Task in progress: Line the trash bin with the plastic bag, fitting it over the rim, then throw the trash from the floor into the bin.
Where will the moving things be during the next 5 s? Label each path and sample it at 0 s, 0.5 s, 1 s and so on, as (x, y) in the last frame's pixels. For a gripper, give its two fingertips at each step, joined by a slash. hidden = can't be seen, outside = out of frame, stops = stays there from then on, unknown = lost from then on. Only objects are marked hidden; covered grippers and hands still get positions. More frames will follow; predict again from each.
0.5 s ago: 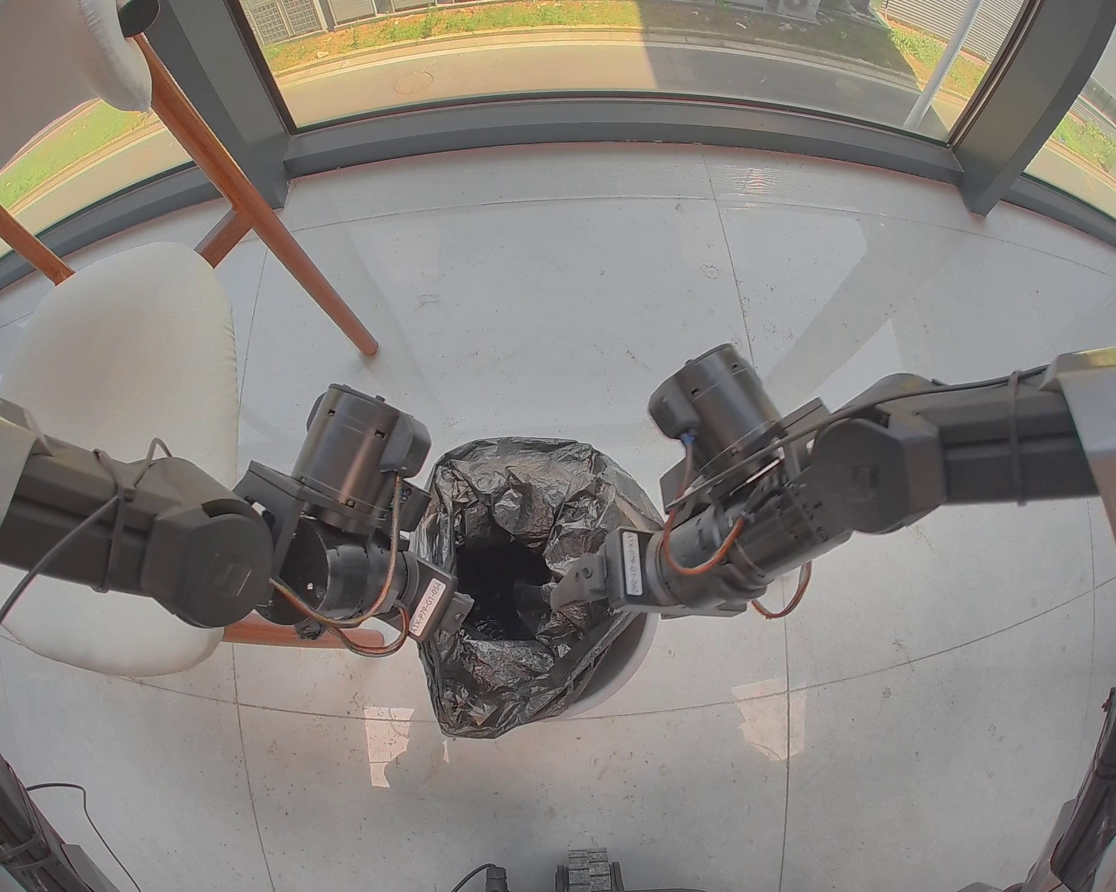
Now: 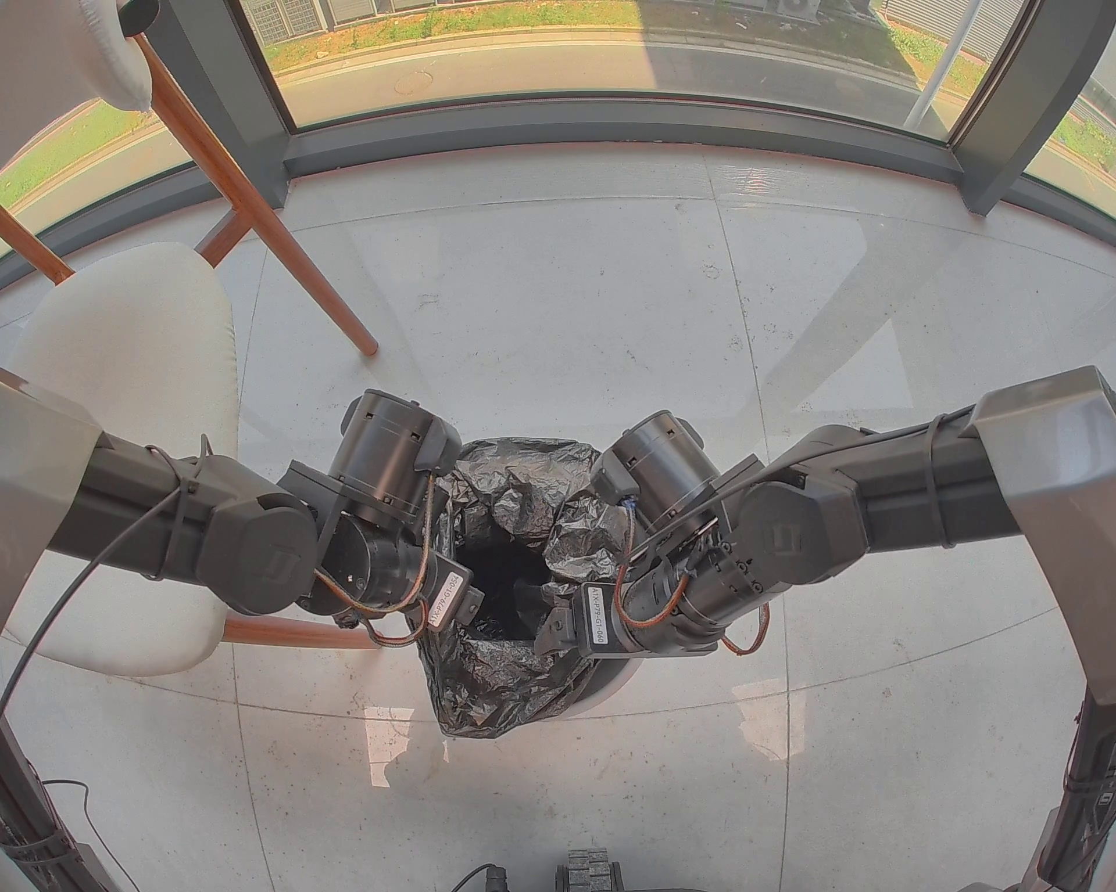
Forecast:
black plastic bag: (527, 584) (527, 584) (527, 584) (525, 589) (528, 602) stops
robot's left gripper: (377, 542)/(468, 594) (371, 537)/(461, 587) (384, 547)/(464, 593) (412, 582)/(417, 585) (376, 607)/(381, 610) (369, 633)/(374, 637) (338, 597)/(425, 656) (350, 538)/(451, 594) (357, 508)/(470, 561) (348, 468)/(466, 516) (327, 428)/(443, 467)
robot's right gripper: (543, 654)/(646, 655) (551, 645)/(628, 647) (589, 639)/(594, 639) (605, 643)/(609, 643) (668, 686)/(673, 686) (647, 688)/(748, 683) (716, 589)/(803, 604) (778, 548)/(850, 552) (761, 542)/(827, 546) (752, 534)/(803, 538) (785, 526)/(790, 526)

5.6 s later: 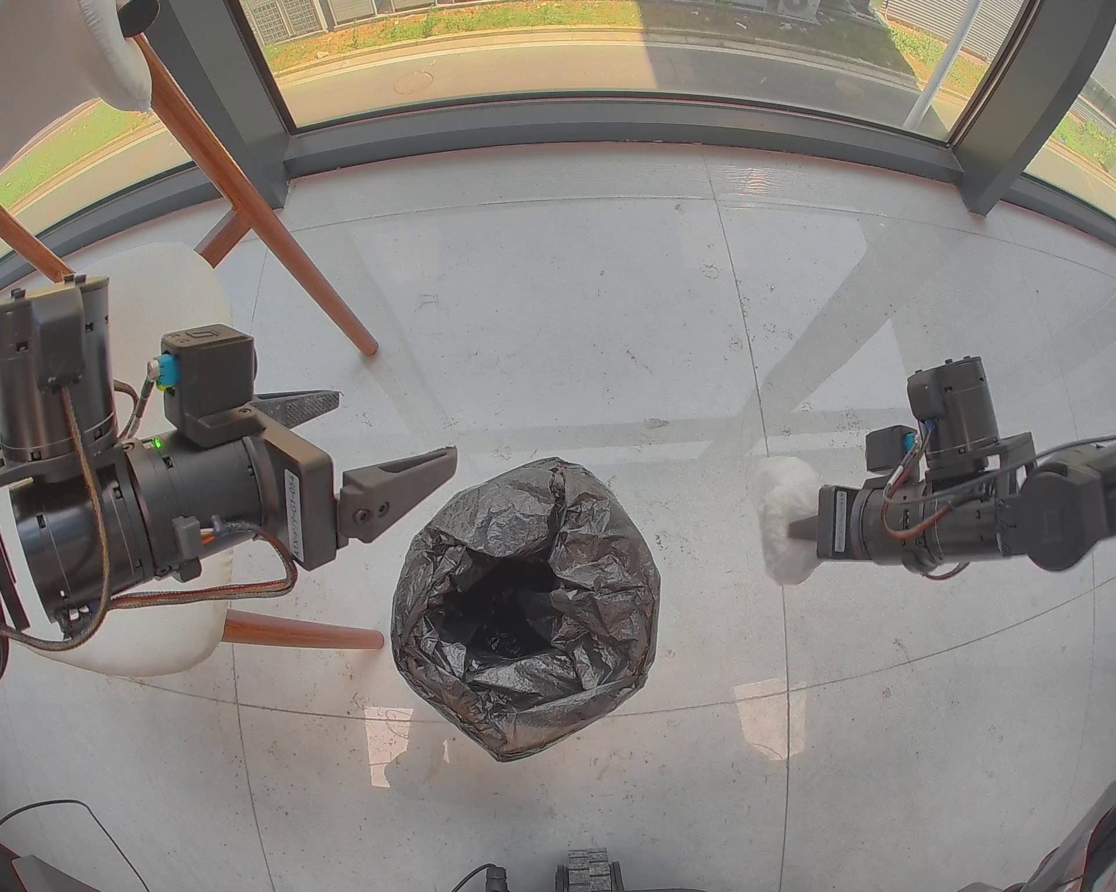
white crumpled trash: (792, 521) (657, 556) (564, 554) (523, 596) (521, 622) stops
robot's left gripper: (332, 402)/(446, 454) (324, 330)/(442, 372) (322, 314)/(441, 352) (314, 309)/(431, 343) (203, 302)/(304, 319) (10, 432)/(80, 428) outside/(60, 720) (59, 756)/(141, 798) stops
robot's right gripper: (790, 537)/(796, 538) (655, 581)/(663, 580) (553, 574)/(562, 573) (518, 574)/(629, 558) (861, 451)/(925, 482) (1092, 537)/outside (1090, 695)/outside (1036, 762)/(1092, 703) (1063, 726)/(1112, 698) (1040, 751)/(1098, 711) (1051, 746)/(1109, 707)

